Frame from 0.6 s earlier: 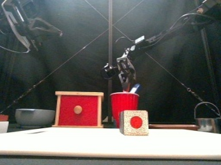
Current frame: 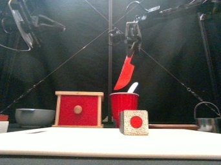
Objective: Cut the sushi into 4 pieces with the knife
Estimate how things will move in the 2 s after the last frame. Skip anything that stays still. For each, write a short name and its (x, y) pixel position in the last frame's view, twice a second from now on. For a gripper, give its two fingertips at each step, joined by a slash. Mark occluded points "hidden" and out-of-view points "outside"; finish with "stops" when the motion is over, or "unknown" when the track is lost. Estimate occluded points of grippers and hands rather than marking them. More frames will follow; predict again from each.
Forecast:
red plastic knife: (126, 70) (121, 57) (117, 59) (118, 57) (118, 56)
robot's left gripper: (60, 29)/(60, 29) (66, 34)/(66, 34) (72, 36)/(70, 30) (86, 57)/(84, 46) (92, 68)/(91, 60)
robot's right gripper: (128, 48)/(128, 49) (132, 42)/(132, 43) (140, 44)/(140, 45) (143, 45)/(143, 45) (144, 44)/(144, 45)

